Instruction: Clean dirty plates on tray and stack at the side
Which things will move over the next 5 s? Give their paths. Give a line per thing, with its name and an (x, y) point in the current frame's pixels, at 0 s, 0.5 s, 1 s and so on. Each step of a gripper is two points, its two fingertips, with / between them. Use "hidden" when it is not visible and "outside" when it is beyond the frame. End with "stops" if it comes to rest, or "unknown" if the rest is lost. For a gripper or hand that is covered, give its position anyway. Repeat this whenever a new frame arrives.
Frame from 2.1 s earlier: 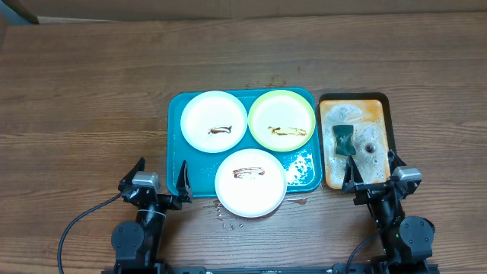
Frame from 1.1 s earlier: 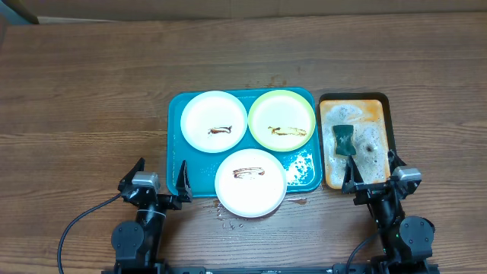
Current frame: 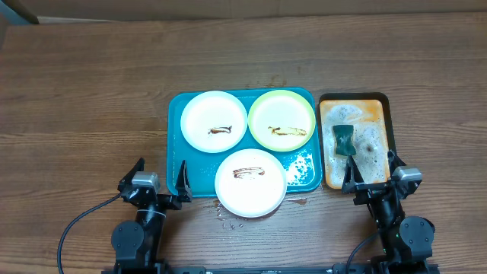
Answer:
robot's left gripper: (144, 159)/(183, 162) (142, 171)/(182, 171) (140, 171)/(180, 168) (165, 156)/(200, 152) (201, 180)/(229, 180) (212, 189)/(222, 188) (218, 183)/(218, 183) (219, 176)/(219, 176) stops
robot's right gripper: (349, 156)/(388, 153) (350, 163)/(387, 163) (346, 159)/(384, 162) (339, 145)/(376, 150) (338, 144)/(376, 150) (338, 144)/(376, 150) (338, 143)/(376, 149) (339, 136)/(368, 140) (337, 133)/(356, 135) (339, 145)/(347, 146) (345, 147)/(346, 147)

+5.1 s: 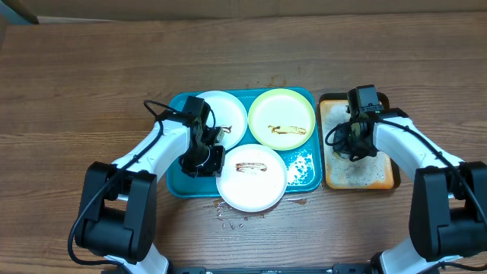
green and yellow sponge: (344, 142) (345, 132) (358, 124) (367, 118) (375, 113) (367, 114) (327, 123) (286, 143) (245, 164) (238, 170) (252, 170)
robot's right gripper: (346, 148)/(346, 148) (346, 125)/(347, 125) (359, 126)/(359, 126) (381, 123)/(381, 123) (386, 123)/(386, 123) (386, 123)/(386, 123) (328, 126)/(329, 126) (258, 153)/(258, 153) (234, 170)/(235, 169) (235, 172)/(236, 172) (253, 169)/(253, 169)

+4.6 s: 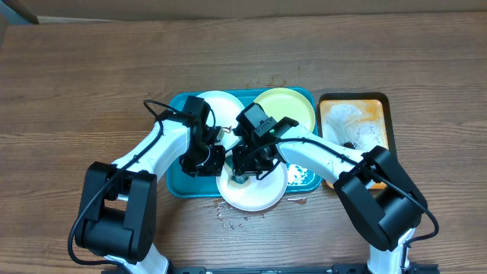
pale pink plate: (252, 178) (253, 177) (255, 177) (254, 178) (245, 171) (234, 163) (228, 157) (227, 149) (230, 142) stops
green and yellow sponge: (238, 170) (256, 170) (275, 168) (293, 146) (326, 139) (363, 138) (356, 144) (351, 147) (349, 144) (349, 143) (350, 149)
robot's left gripper: (219, 174)/(219, 174) (220, 175)/(220, 175) (221, 175)/(221, 175) (220, 175)/(220, 175) (218, 177)/(218, 177) (198, 159)/(198, 159) (185, 151)/(185, 151) (199, 147)/(199, 147) (199, 143)/(199, 143) stops
robot's right gripper: (237, 173)/(238, 173) (258, 169)/(258, 169) (281, 167)/(282, 167) (300, 140)/(301, 140) (342, 133)/(343, 133) (363, 136)/(363, 136) (355, 148)/(356, 148) (354, 151)/(355, 151) (340, 145)/(340, 146) (349, 148)/(350, 149) (349, 154)/(350, 154)

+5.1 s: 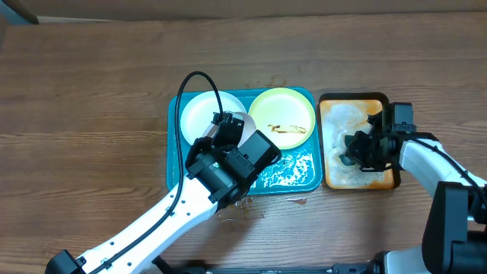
pale pink plate: (231, 140) (230, 140) (229, 141) (226, 142) (223, 145) (231, 134) (238, 122) (236, 126) (214, 126) (154, 123) (119, 134)
green and yellow sponge: (351, 151) (349, 152) (347, 154) (350, 153) (359, 132) stops
robot's left gripper: (200, 142)/(200, 142) (199, 143)/(199, 143) (199, 143)/(199, 143) (198, 142)/(198, 142) (191, 138)/(191, 138) (214, 120)/(214, 120) (220, 116)/(220, 116) (221, 117)/(221, 118) (188, 120)/(188, 120) (113, 128)/(113, 128) (85, 155)/(85, 155)
robot's right gripper: (346, 153)/(346, 153) (341, 139)/(342, 139) (346, 157)/(347, 158) (351, 153)/(351, 153) (359, 136)/(360, 136) stops

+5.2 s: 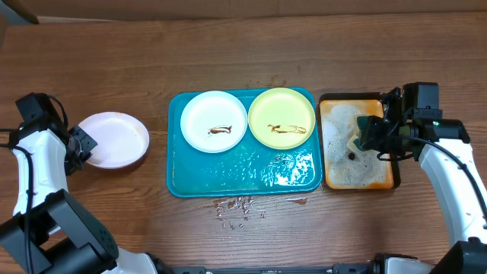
white plate: (214, 122) (214, 122) (214, 122) (214, 122) (214, 122) (219, 123) (221, 137) (222, 153) (225, 160) (229, 161) (233, 162)
green and yellow sponge: (360, 133) (360, 135) (360, 135) (360, 136) (360, 138) (360, 138) (358, 140) (356, 142) (348, 141) (335, 137) (323, 134)
robot's left gripper: (83, 157)/(85, 156) (106, 145)/(116, 135) (162, 100)/(186, 99) (174, 97)/(196, 99) (182, 111)/(196, 111) (191, 119)/(192, 119) (186, 138)/(186, 138) (186, 158)/(186, 158) (195, 163)/(195, 163) (197, 165)/(197, 165) (200, 165)/(200, 165)
robot's right gripper: (361, 136)/(362, 137) (361, 138)/(362, 138) (361, 138)/(362, 138) (361, 139)/(361, 140) (361, 140)/(361, 140) (361, 141)/(361, 141) (361, 140)/(361, 141) (359, 141)/(360, 141) (352, 152)/(352, 152) (353, 143)/(354, 143) (316, 138)/(316, 138)

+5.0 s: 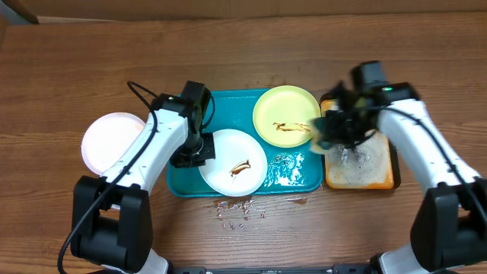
white plate: (233, 162) (236, 164) (239, 167) (240, 167) (242, 166) (242, 165) (242, 164) (242, 176) (242, 170) stops
green and yellow sponge: (323, 134) (287, 149) (252, 163) (239, 170) (250, 164) (255, 153) (250, 145) (258, 160) (263, 160) (297, 140) (265, 146)
robot's left gripper: (200, 165)/(200, 165) (204, 162)/(204, 162) (206, 170)/(206, 170) (207, 171)/(207, 171) (208, 171)/(209, 171) (208, 171)/(208, 171) (208, 171)/(208, 171) (208, 175)/(208, 175) stops
robot's right gripper: (316, 138)/(316, 138) (258, 153)/(259, 153) (241, 167)/(241, 167) (238, 177)/(238, 176) (253, 167)/(254, 167) (262, 152)/(262, 151) (246, 141)/(248, 140) (259, 162)/(259, 162) (262, 160)/(263, 160) (301, 135)/(301, 135) (265, 145)/(265, 145)

